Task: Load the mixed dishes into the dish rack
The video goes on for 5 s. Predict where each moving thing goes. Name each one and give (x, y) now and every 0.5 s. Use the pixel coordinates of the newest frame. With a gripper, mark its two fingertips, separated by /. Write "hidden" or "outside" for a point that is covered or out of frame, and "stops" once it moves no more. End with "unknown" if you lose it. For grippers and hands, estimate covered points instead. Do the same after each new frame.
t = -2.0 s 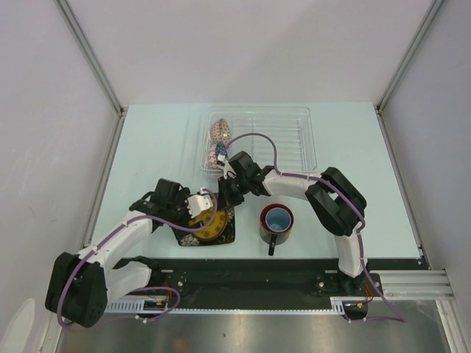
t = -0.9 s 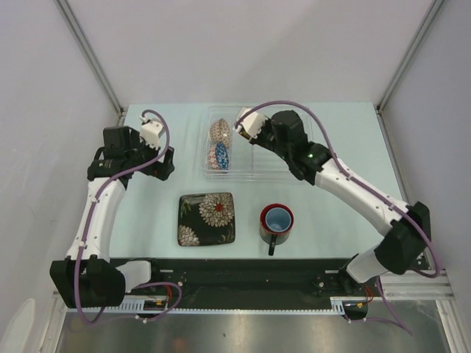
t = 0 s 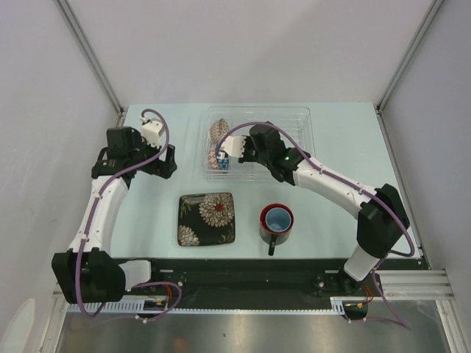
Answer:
robot's left gripper: (153, 158)/(176, 166) (153, 158)/(176, 167) (154, 160)/(176, 169) (154, 160)/(176, 169) (154, 160)/(176, 169) (154, 160)/(176, 169) (154, 159)/(176, 168) (154, 159)/(176, 168) (154, 159)/(176, 168) (153, 159)/(175, 168) (153, 182)/(172, 197)
robot's right gripper: (251, 143)/(251, 142) (245, 151)/(245, 150) (244, 150)/(244, 148) (245, 138)/(245, 137) (248, 128)/(248, 127) (249, 136)/(249, 135) (247, 142)/(247, 141) (244, 146)/(244, 145) (241, 151)/(245, 139) (240, 148)/(251, 124) (236, 153)/(255, 147)

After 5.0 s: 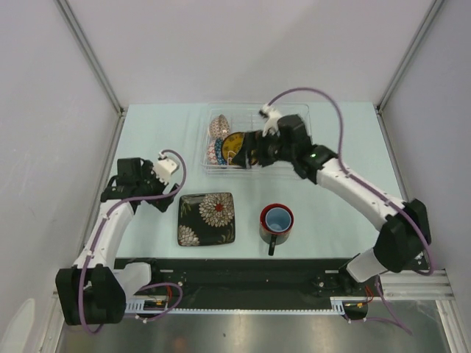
black floral square plate: (206, 219) (206, 219) (206, 219) (207, 220) (207, 221) (205, 221) (209, 206) (212, 181) hidden hidden hidden
robot's left gripper: (153, 184)/(172, 200) (156, 198)/(172, 216) (161, 203)/(176, 222) (163, 207)/(177, 226) (166, 207)/(178, 228) (169, 209)/(181, 230) (166, 195)/(181, 215) (142, 149)/(166, 163) (167, 144)/(188, 153) (174, 142)/(193, 149) (174, 139)/(194, 146)
robot's right gripper: (232, 161)/(251, 156) (215, 200)/(235, 197) (221, 212)/(240, 209) (215, 213)/(230, 210) (215, 212)/(229, 210) (207, 215)/(213, 213) (217, 210)/(219, 209) (226, 129)/(228, 127) (258, 86)/(259, 84) (254, 104)/(254, 102) (249, 107)/(249, 105)

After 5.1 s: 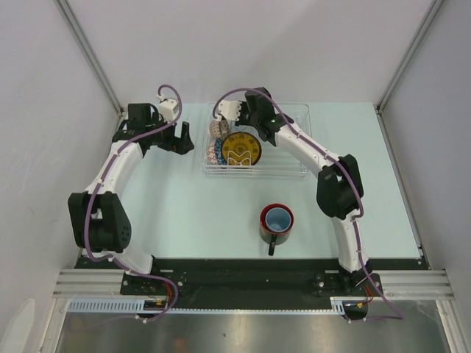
yellow round plate: (241, 149) (241, 149) (241, 149) (241, 151) (241, 155) (240, 160) (236, 167) (235, 170) stops
clear wire dish rack: (258, 139) (258, 139) (258, 139) (258, 140) (258, 143) (256, 148) (252, 154) (251, 156) stops
brown patterned bowl: (219, 128) (219, 128) (219, 128) (219, 130) (217, 134) (214, 140) (210, 147) (208, 149) stops
blue and red patterned bowl: (217, 152) (217, 152) (217, 152) (217, 154) (217, 159) (216, 165) (213, 174) (213, 176) stops
robot's left gripper: (174, 139)/(194, 146) (175, 142)/(194, 149) (176, 144)/(196, 151) (189, 152)/(207, 161) (191, 152)/(209, 164) (193, 161)/(208, 177) (192, 167)/(205, 186) (191, 166)/(204, 186) (191, 166)/(203, 186) (189, 166)/(203, 185) (167, 156)/(185, 173)
robot's right gripper: (249, 109)/(250, 107) (251, 108)/(251, 106) (250, 106)/(251, 104) (256, 89)/(256, 87) (260, 88)/(261, 86) (254, 111)/(255, 109) (247, 119)/(247, 117) (248, 110)/(248, 108) (241, 114)/(241, 112) (240, 121)/(240, 119) (237, 124)/(238, 122)

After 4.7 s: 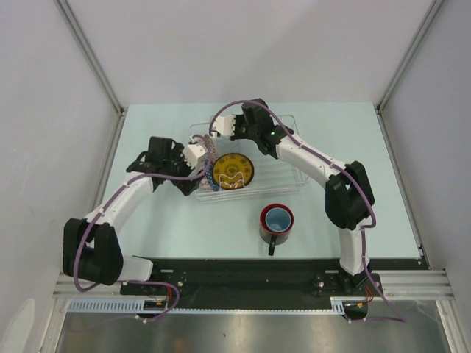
yellow round plate: (233, 171) (233, 171) (232, 171) (231, 169) (230, 168) (230, 168) (230, 168) (230, 168) (223, 169) (218, 170) (217, 170)
clear wire dish rack: (248, 157) (248, 157) (247, 157) (246, 154) (246, 154) (246, 154) (246, 154) (246, 154) (239, 155) (234, 156) (234, 157)
brown patterned bowl: (206, 149) (205, 150) (204, 151) (203, 150) (202, 149) (202, 149) (202, 149) (202, 149) (198, 148) stops
blue and red patterned bowl: (210, 177) (209, 177) (208, 177) (207, 176) (207, 175) (207, 175) (207, 175) (207, 175) (200, 174) (194, 174) (194, 174)
robot's left gripper: (183, 168)/(198, 186) (158, 150)/(178, 166) (164, 138)/(184, 148) (167, 143)/(187, 152) (166, 147)/(186, 156) (166, 146)/(186, 156) (161, 160)/(181, 169) (173, 183)/(191, 195) (178, 190)/(196, 203) (174, 187)/(193, 200) (160, 177)/(181, 195)
robot's right gripper: (239, 122)/(239, 120) (236, 127)/(237, 125) (233, 125)/(233, 123) (227, 125)/(227, 121) (216, 122)/(217, 114) (238, 115)/(248, 94) (301, 122)/(320, 115) (303, 147)/(315, 145) (301, 164)/(312, 162) (296, 176)/(310, 173) (280, 185)/(303, 181)

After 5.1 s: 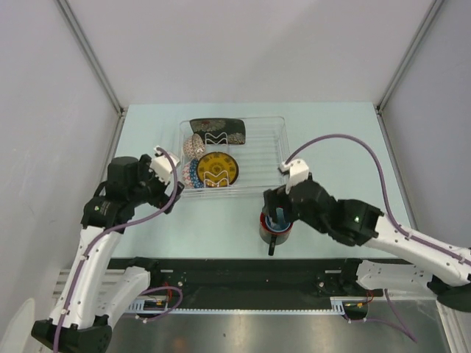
light blue cup: (277, 221) hidden hidden (277, 221) (277, 221) (277, 221) (277, 221) (277, 212) (265, 173) (242, 167) (227, 162)
robot's left gripper: (157, 177)/(179, 195) (140, 174)/(166, 191) (133, 171)/(161, 187) (134, 173)/(162, 189) (136, 175)/(164, 192) (139, 178)/(165, 194) (139, 177)/(165, 194) (140, 177)/(166, 193) (160, 174)/(184, 188) (204, 165)/(211, 178) (213, 167)/(213, 178)
robot's right gripper: (265, 207)/(291, 196) (260, 224)/(286, 212) (271, 216)/(272, 215) (258, 226)/(273, 219) (264, 221)/(279, 215) (264, 218)/(278, 213) (267, 224)/(275, 221) (271, 220)/(271, 220) (272, 164)/(273, 164) (239, 169)/(239, 169) (231, 157)/(231, 157)

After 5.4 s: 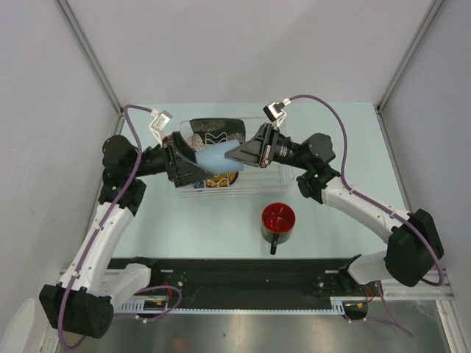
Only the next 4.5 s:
light blue cup: (219, 158) (213, 161) (216, 155) (251, 138) (267, 139) (265, 147) (265, 152) (271, 155) (273, 162) (273, 167)
robot's left gripper: (214, 163)/(214, 173) (214, 162)/(214, 169) (210, 148)/(214, 156) (242, 113)/(252, 126) (259, 134)/(268, 147) (257, 140)/(265, 154) (257, 143)/(265, 162) (256, 145)/(265, 165) (265, 134)/(276, 155) (267, 138)/(278, 158)
robot's right gripper: (225, 155)/(225, 155) (217, 158)/(217, 158) (232, 148)/(229, 154) (302, 144)/(316, 146) (298, 164)/(320, 169) (295, 172)/(317, 177) (293, 176)/(314, 180) (287, 179)/(308, 182) stops

